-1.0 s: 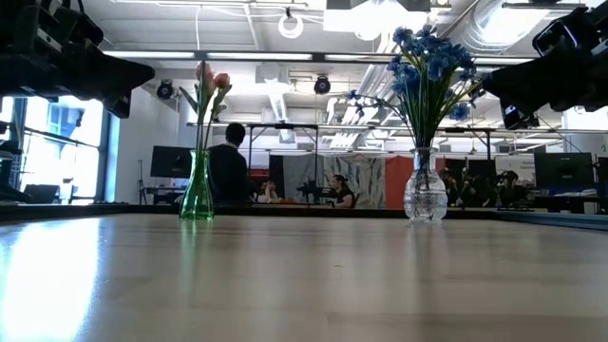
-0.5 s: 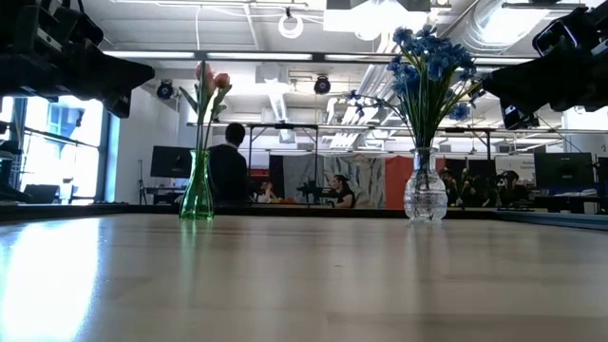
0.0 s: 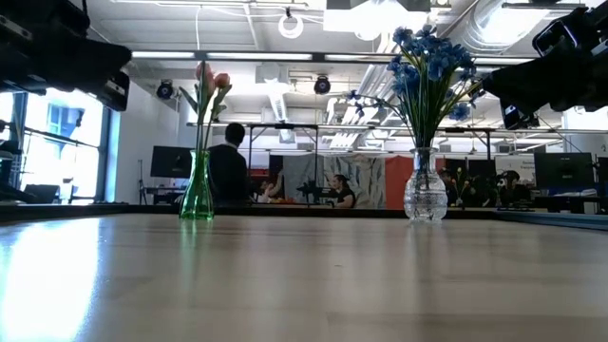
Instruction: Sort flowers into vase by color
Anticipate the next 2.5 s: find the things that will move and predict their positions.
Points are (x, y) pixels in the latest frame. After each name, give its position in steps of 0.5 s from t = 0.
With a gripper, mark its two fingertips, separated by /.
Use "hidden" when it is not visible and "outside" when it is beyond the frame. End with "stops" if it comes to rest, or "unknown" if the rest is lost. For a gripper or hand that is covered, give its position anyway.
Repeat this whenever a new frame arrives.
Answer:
robot's left gripper: (133, 57)/(133, 57) (105, 40)/(105, 40) stops

